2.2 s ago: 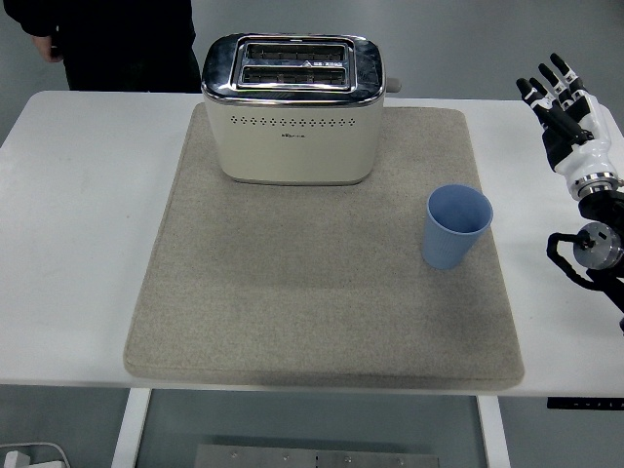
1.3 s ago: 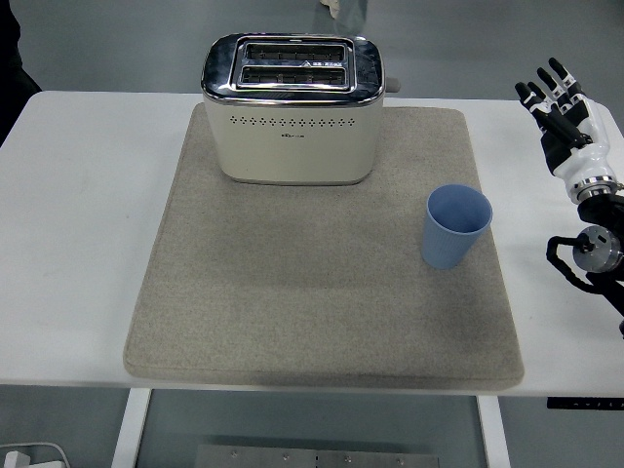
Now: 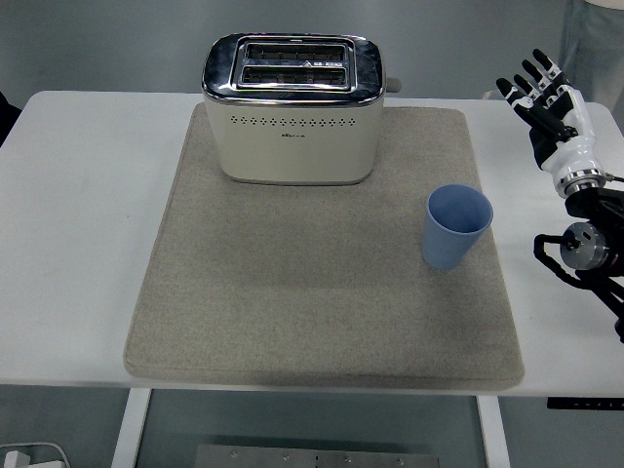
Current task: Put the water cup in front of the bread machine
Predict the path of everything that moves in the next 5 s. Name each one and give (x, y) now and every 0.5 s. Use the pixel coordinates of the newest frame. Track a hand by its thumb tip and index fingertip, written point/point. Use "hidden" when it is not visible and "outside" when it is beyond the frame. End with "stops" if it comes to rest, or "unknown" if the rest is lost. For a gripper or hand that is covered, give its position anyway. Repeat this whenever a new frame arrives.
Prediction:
black and white robot hand: (500, 82)/(535, 51) (484, 112)/(514, 65) (507, 167)/(528, 111) (517, 227)/(530, 168) (493, 252)/(505, 190) (469, 249)/(483, 185) (457, 243)/(471, 179) (450, 245)/(465, 180) (446, 245)/(458, 180) (438, 241)/(449, 175) (435, 248)/(441, 184)

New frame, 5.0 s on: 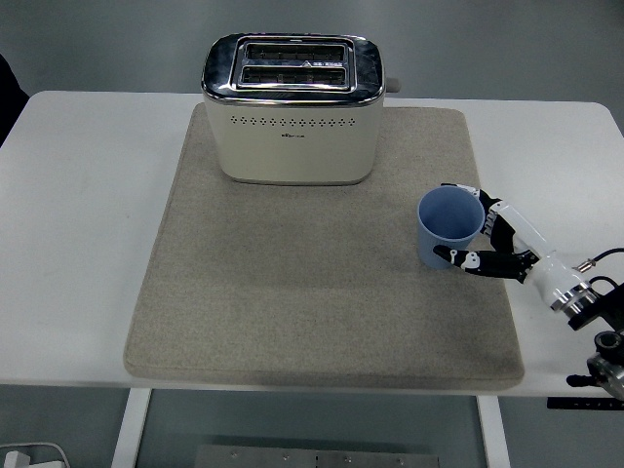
blue plastic cup: (449, 226) (447, 213) (413, 193) (319, 200) (287, 199) (283, 198) (286, 196) (294, 203) (296, 202) (301, 203) (309, 204)
black and white robot hand: (435, 250)/(441, 185) (433, 235)/(439, 172) (400, 217)/(403, 151) (310, 224)/(311, 158) (278, 221)/(280, 158) (273, 219)/(275, 158) (275, 220)/(277, 155) (275, 220)/(280, 148) (278, 214)/(282, 143) (293, 208)/(295, 135) (341, 204)/(341, 133)

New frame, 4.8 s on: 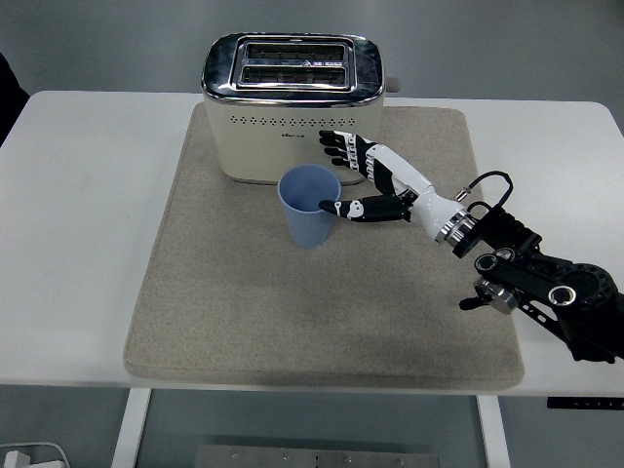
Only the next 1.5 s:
black and white robot hand: (320, 205)/(320, 133) (381, 201)/(382, 132) (462, 161)/(482, 106) (483, 138)/(511, 102)

